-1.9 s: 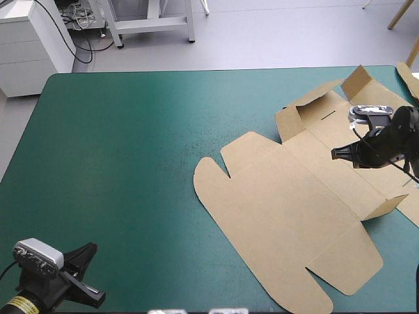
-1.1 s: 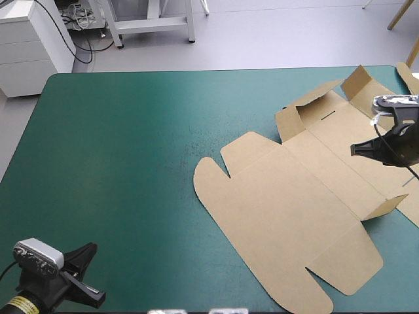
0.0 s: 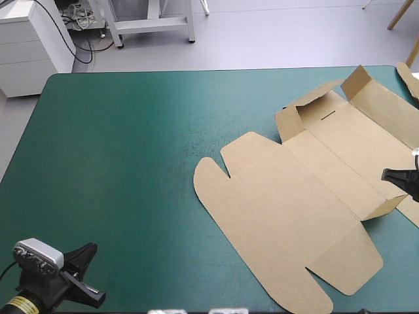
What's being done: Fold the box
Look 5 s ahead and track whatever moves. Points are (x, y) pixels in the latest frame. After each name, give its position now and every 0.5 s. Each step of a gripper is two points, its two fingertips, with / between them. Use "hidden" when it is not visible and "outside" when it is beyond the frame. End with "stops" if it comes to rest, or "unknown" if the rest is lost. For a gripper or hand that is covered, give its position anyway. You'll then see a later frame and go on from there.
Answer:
brown cardboard box: (318, 186) (318, 186) (318, 186) (318, 186) (318, 186) (318, 186) (318, 186) (316, 190) (316, 188) (314, 185) (284, 175)
right gripper: (414, 199)/(416, 192) (395, 189)/(403, 173) (384, 193)/(396, 174) (385, 206)/(397, 188) (385, 206)/(397, 189) (380, 200)/(393, 185) (377, 202)/(388, 190) (379, 207)/(385, 201) (384, 193)/(388, 191) (375, 171)/(380, 169) (327, 144)/(332, 144)

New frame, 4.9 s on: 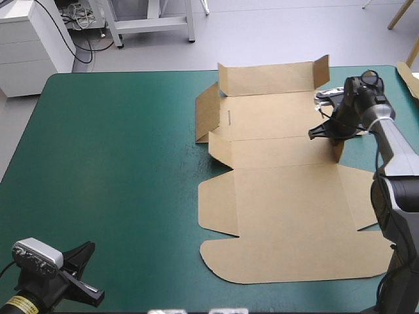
brown cardboard box: (289, 173) (251, 187) (230, 208) (221, 218) stops
left gripper: (90, 242)/(94, 245) (90, 242)/(94, 245) (90, 242)/(95, 245) (93, 242)/(97, 245) (94, 242)/(98, 245) (94, 241)/(98, 245) (94, 241)/(98, 245) (94, 241)/(98, 245) (89, 240)/(103, 247) (85, 238)/(110, 250) (99, 213)/(119, 224)
right gripper: (334, 144)/(339, 144) (286, 144)/(290, 141) (244, 153)/(246, 149) (220, 161)/(221, 156) (215, 163)/(216, 156) (214, 153)/(216, 139) (261, 125)/(276, 102) (315, 191)/(324, 182) (326, 243)/(330, 239) (320, 244)/(324, 240) (319, 244)/(323, 240)

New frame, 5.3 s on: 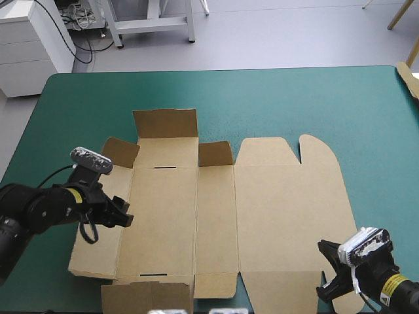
brown cardboard box: (219, 218) (219, 218) (219, 218) (219, 218) (220, 218) (220, 217) (221, 217) (219, 213) (215, 207) (217, 205) (221, 205)
left gripper: (110, 195)/(126, 205) (109, 179)/(108, 204) (83, 172)/(76, 195) (85, 182)/(83, 200) (90, 194)/(91, 208) (96, 208)/(100, 218) (102, 221)/(109, 228) (108, 205)/(114, 208) (111, 175)/(117, 177) (142, 147)/(145, 151) (178, 121)/(179, 127)

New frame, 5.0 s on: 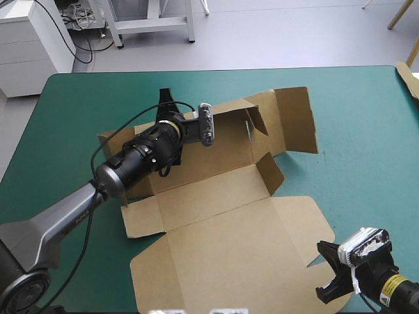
brown cardboard box: (221, 205) (223, 209) (225, 213) (227, 216) stops
left gripper: (178, 120)/(179, 127) (185, 130)/(187, 132) (192, 140)/(194, 137) (199, 148)/(201, 141) (200, 148)/(202, 140) (200, 148)/(202, 141) (200, 148)/(202, 141) (200, 148)/(202, 141) (202, 148)/(203, 141) stops
right gripper: (318, 245)/(321, 241) (318, 245)/(322, 241) (319, 244)/(322, 240) (318, 245)/(323, 239) (313, 248)/(331, 236) (322, 242)/(343, 231) (322, 193)/(335, 174) (318, 145)/(326, 122) (312, 126)/(317, 106) (302, 120)/(304, 104) (291, 128)/(293, 112)

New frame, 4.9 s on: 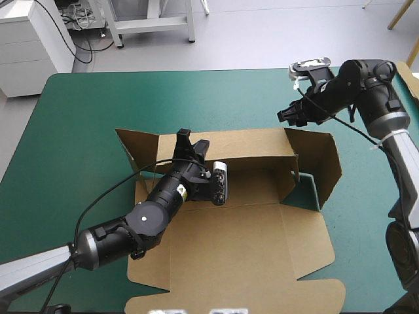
brown cardboard box: (230, 217) (228, 220) (225, 220) (223, 221) (222, 221) (221, 221) (221, 221) (221, 219) (224, 219) (224, 217) (223, 215)
left gripper: (203, 149)/(205, 142) (205, 150)/(207, 143) (205, 150)/(207, 143) (205, 150)/(207, 143) (205, 150)/(207, 143) (205, 150)/(207, 143) (205, 150)/(207, 143) (205, 150)/(207, 143) (205, 150)/(207, 143) (208, 158)/(207, 145) (211, 166)/(208, 148)
right gripper: (291, 124)/(293, 107) (293, 140)/(293, 125) (302, 145)/(301, 134) (307, 153)/(306, 144) (313, 176)/(310, 167) (304, 196)/(299, 177) (288, 205)/(285, 188) (284, 203)/(282, 188) (278, 187)/(280, 170) (275, 181)/(279, 168) (273, 175)/(277, 167)

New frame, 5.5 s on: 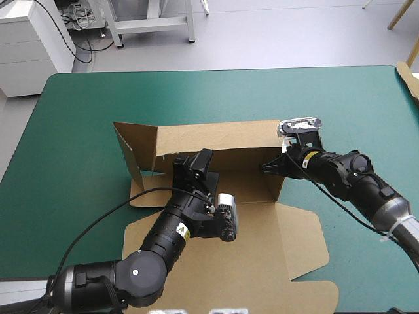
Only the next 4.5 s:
brown cardboard box: (223, 213) (240, 212) (254, 207) (259, 205) stops
left gripper: (215, 175)/(208, 151) (200, 154)/(190, 101) (140, 117)/(119, 88) (106, 135)/(84, 119) (82, 212)/(81, 212) (78, 261)/(83, 264) (79, 266)/(83, 269) stops
right gripper: (270, 169)/(275, 166) (296, 158)/(301, 156) (312, 147)/(318, 146) (307, 137)/(312, 137) (300, 134)/(305, 134) (299, 135)/(304, 134) (297, 124)/(303, 122) (300, 124)/(305, 122) (304, 127)/(309, 125) (295, 145)/(299, 141)

